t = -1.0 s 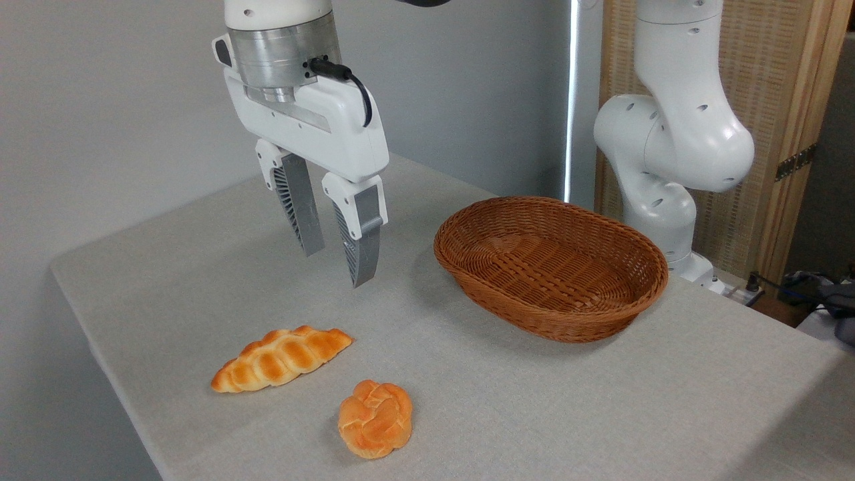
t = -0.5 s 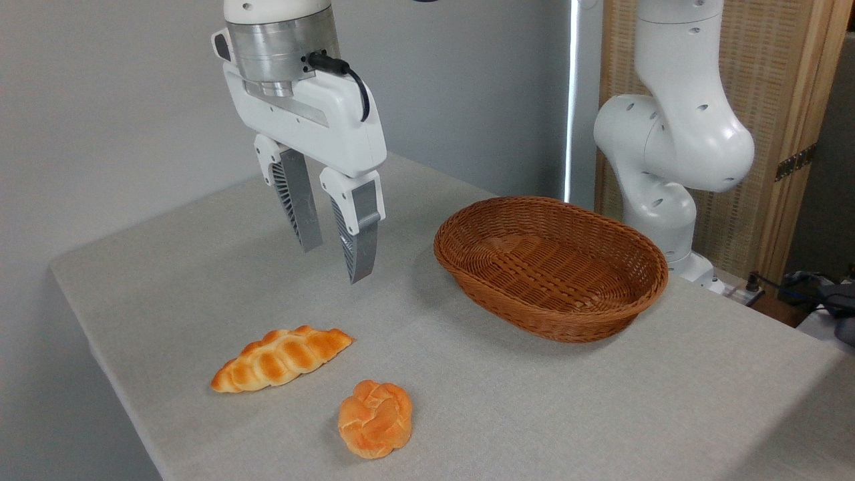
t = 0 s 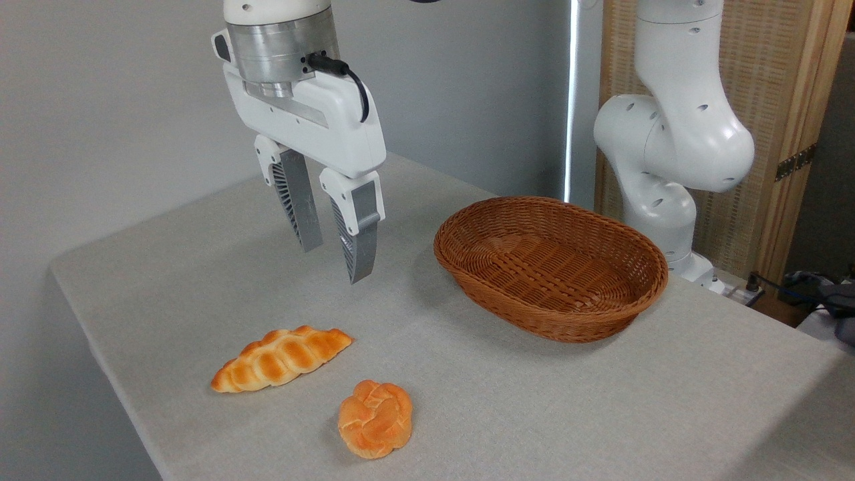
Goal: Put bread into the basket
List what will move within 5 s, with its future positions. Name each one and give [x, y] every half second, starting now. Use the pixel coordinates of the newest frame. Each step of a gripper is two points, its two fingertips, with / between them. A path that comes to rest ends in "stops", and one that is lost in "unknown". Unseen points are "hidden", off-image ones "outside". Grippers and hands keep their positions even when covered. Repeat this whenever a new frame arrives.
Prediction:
long croissant bread: [281, 358] [281, 358] [281, 358] [281, 358] [281, 358] [281, 358] [280, 355] [280, 352] [279, 349] [319, 287] [398, 230]
white gripper with grey fingers: [311, 247]/[361, 279] [274, 242]/[313, 279] [271, 277]/[298, 313] [275, 306]/[295, 341] [262, 323]/[279, 359] [266, 334]/[275, 369] [267, 334]/[277, 365] [268, 335]/[278, 361] [270, 335]/[279, 357] [308, 274]/[321, 293] [385, 222]/[401, 237]

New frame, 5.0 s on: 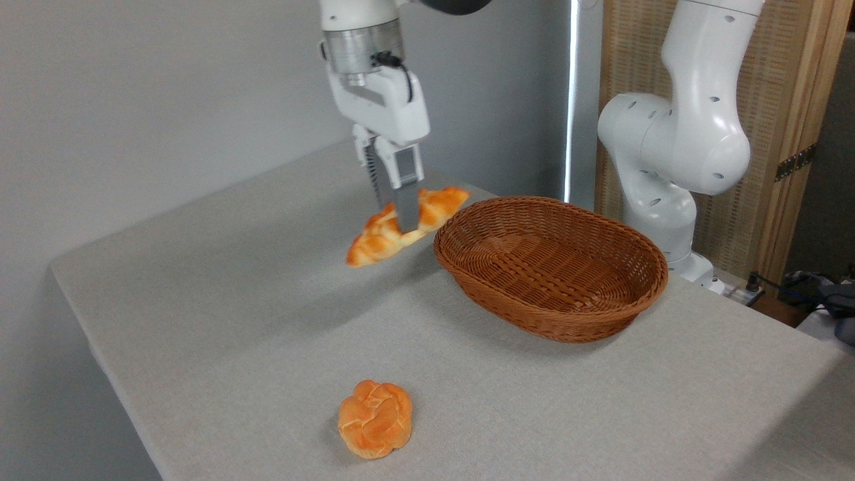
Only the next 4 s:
long croissant bread: [406, 224] [478, 211] [496, 230] [514, 249] stops
white gripper with grey fingers: [393, 216]/[409, 231] [461, 200]/[479, 213] [472, 203]/[491, 220] [483, 207]/[503, 226] [419, 187]/[451, 213] [321, 209]/[357, 240] [305, 229]/[344, 263] [306, 224]/[350, 256] [308, 224]/[355, 253]

